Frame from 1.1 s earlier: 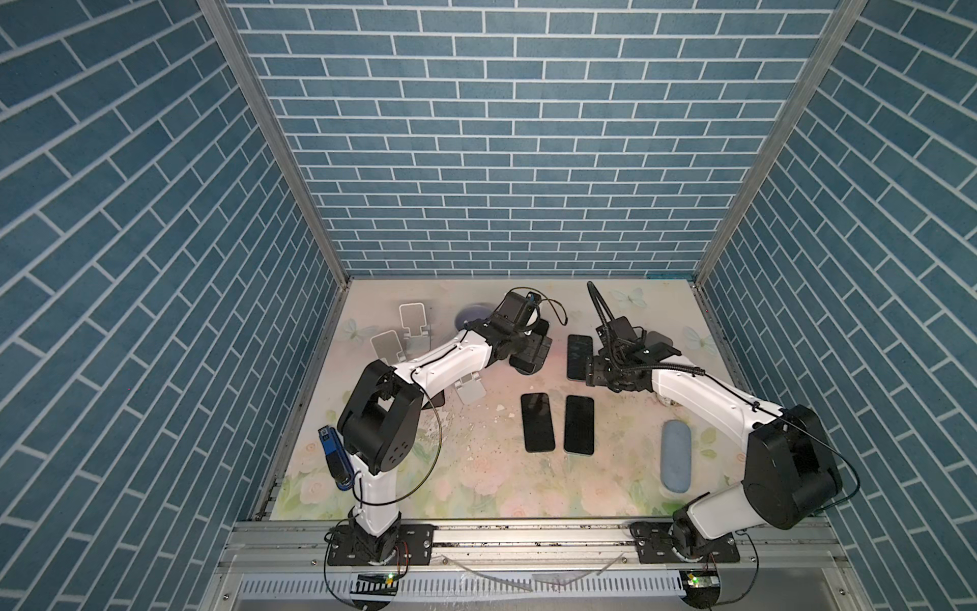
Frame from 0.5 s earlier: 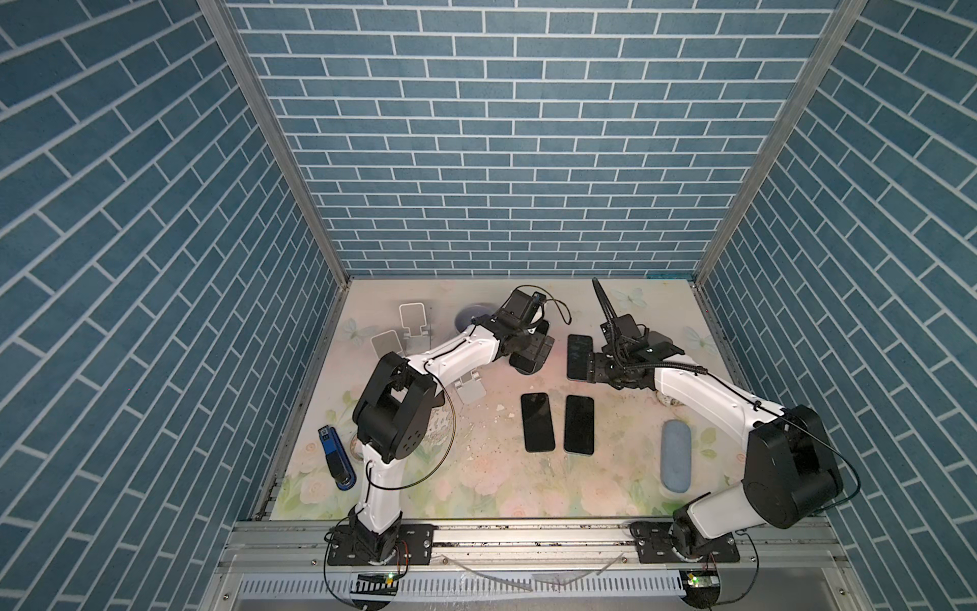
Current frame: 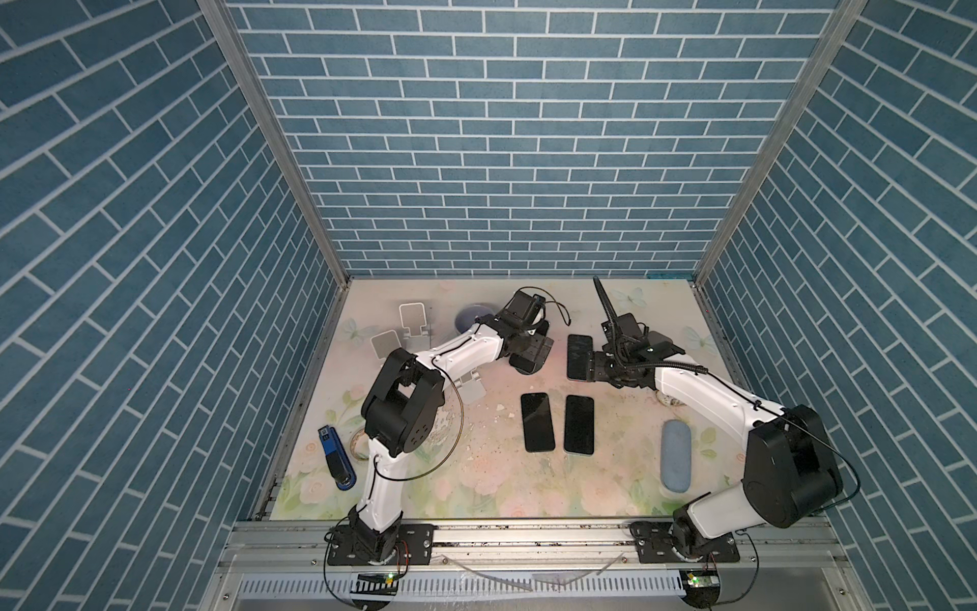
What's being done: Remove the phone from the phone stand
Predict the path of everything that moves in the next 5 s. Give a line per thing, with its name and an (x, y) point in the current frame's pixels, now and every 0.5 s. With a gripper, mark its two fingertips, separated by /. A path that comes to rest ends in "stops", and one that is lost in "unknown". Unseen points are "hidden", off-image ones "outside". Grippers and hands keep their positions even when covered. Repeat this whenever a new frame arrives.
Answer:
black phone: (531, 345) (529, 344) (528, 342) (524, 334) (515, 359) (504, 394) (501, 412) (499, 423) stops
robot's left gripper: (514, 335)/(545, 349) (516, 334)/(542, 346) (517, 335)/(541, 345) (513, 323)/(539, 332) (502, 356)/(530, 362) (491, 388)/(520, 390) (487, 409)/(516, 409) (486, 421)/(514, 422) (486, 422)/(515, 424) (482, 419)/(514, 421) (479, 406)/(517, 411)

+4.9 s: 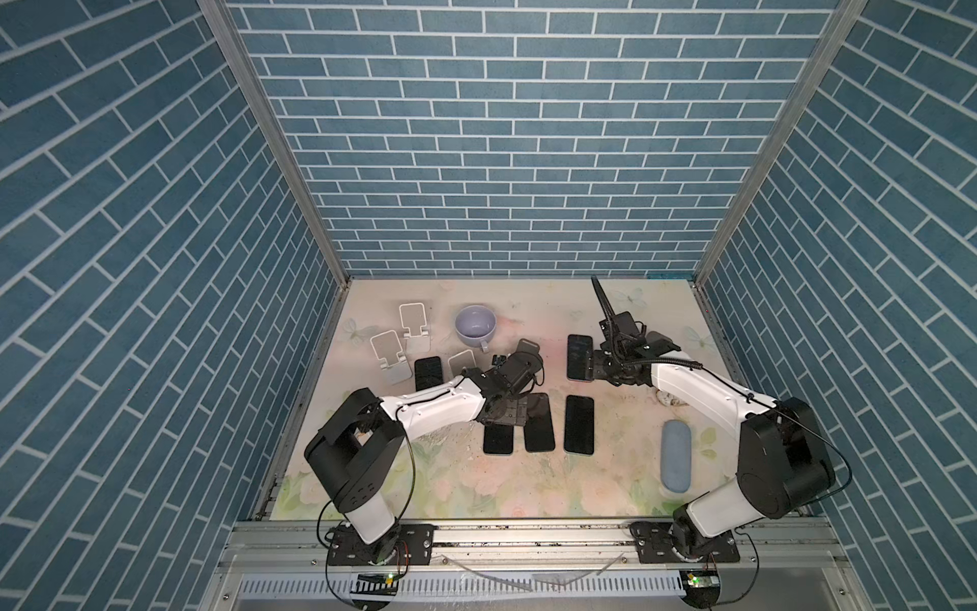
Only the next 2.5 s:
robot's left gripper: (479, 409)/(517, 413) (477, 388)/(516, 395) (431, 369)/(473, 371) (390, 364)/(432, 363) (374, 367)/(414, 364) (373, 370)/(411, 366)
robot's right gripper: (587, 367)/(615, 370) (606, 359)/(637, 359) (633, 377)/(666, 376) (647, 368)/(679, 370) (648, 366)/(686, 370) (650, 364)/(687, 369)

